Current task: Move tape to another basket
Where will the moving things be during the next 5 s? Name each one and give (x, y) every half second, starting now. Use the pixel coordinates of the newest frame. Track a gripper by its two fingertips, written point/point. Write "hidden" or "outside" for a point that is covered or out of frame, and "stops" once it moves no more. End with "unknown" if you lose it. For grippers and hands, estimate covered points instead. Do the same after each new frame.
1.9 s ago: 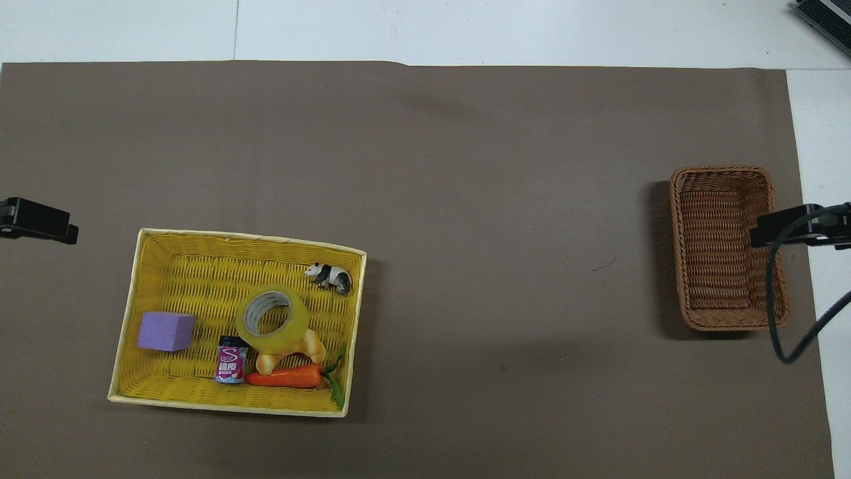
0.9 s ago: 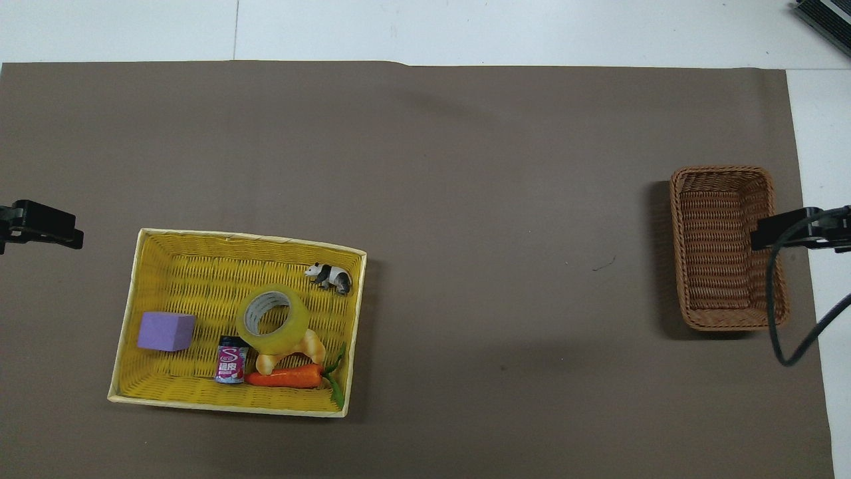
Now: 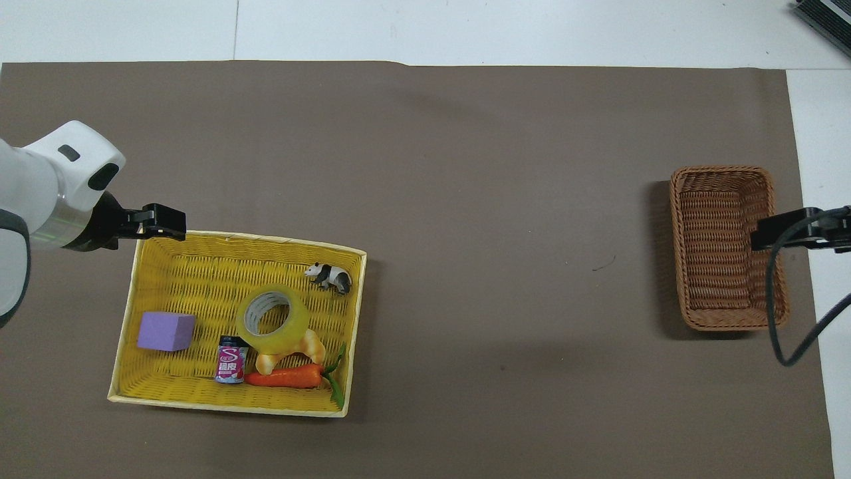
yellow tape roll: (273, 318) (273, 318) (273, 318) (273, 318) (275, 322) (280, 323) (267, 288) (271, 252) (324, 257) (401, 265) (466, 269)
robot's left gripper: (179, 232)/(116, 241) (199, 249)/(140, 256) (216, 264)/(160, 272) (253, 291)/(202, 300) (267, 315)/(231, 326) (264, 331)/(252, 335) (245, 294)/(233, 299) (240, 255)/(227, 260) (302, 262)/(287, 267) (381, 277)/(366, 281) (444, 274)/(429, 279)
robot's right gripper: (844, 243)/(762, 241) (844, 244)/(762, 241) (844, 244)/(762, 241) (845, 243)/(763, 240) (845, 243)/(763, 240) (845, 243)/(763, 240) (845, 244)/(763, 241) (828, 247)/(748, 245) (711, 238)/(645, 243) (618, 239)/(564, 240) (568, 235)/(524, 224)

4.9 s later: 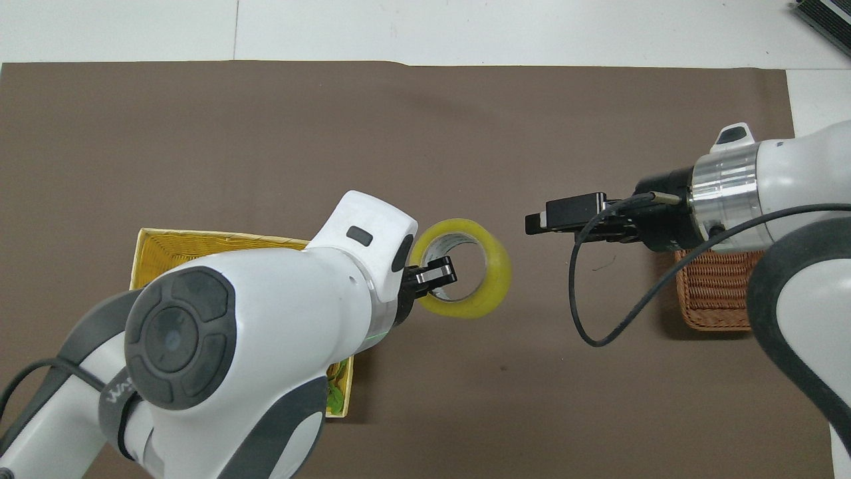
yellow tape roll: (460, 267) (483, 273) (511, 264) (522, 263) (528, 265) (576, 263) (710, 239) (736, 225) (736, 231) (737, 241) (728, 238)
robot's left gripper: (436, 275)/(421, 280) (456, 282)/(441, 287) (489, 271)/(474, 277) (494, 272)/(479, 278) (512, 242)/(468, 268) (422, 210)/(367, 248) (284, 205)/(228, 229) (178, 205)/(116, 217) (120, 218)/(51, 217) (84, 226)/(8, 224) (81, 226)/(4, 224)
robot's right gripper: (577, 234)/(532, 224) (553, 238)/(515, 218) (548, 261)/(510, 244) (539, 270)/(521, 264) (536, 269)/(536, 269) (565, 267)/(565, 267) (720, 249)/(720, 249) (742, 225)/(742, 225) (755, 243)/(755, 243) (751, 243)/(751, 243) (741, 241)/(741, 241)

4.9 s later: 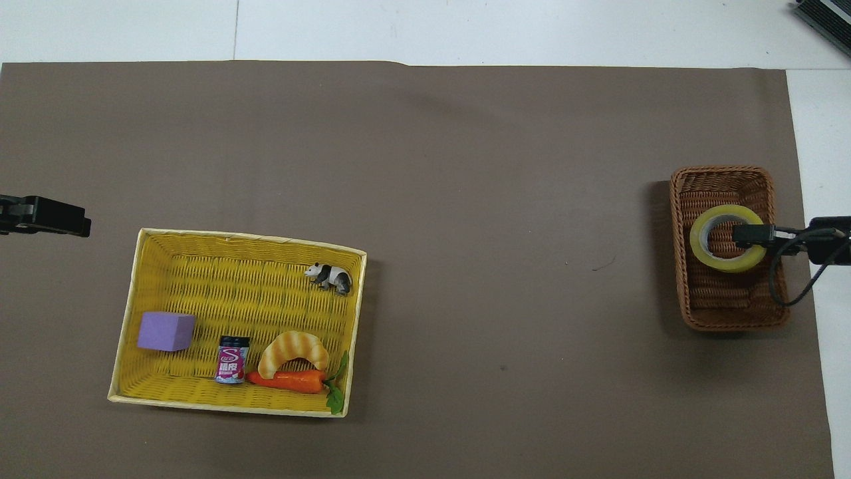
robot's right gripper: (742, 241)/(742, 241) (737, 244)/(733, 242) (759, 242)/(738, 234) (794, 205)/(762, 204) (818, 172)/(768, 173) (777, 179)/(713, 174) (780, 206)/(705, 194) (829, 250)/(746, 240) (826, 243)/(743, 236) (828, 241)/(746, 238) (832, 256)/(751, 254)

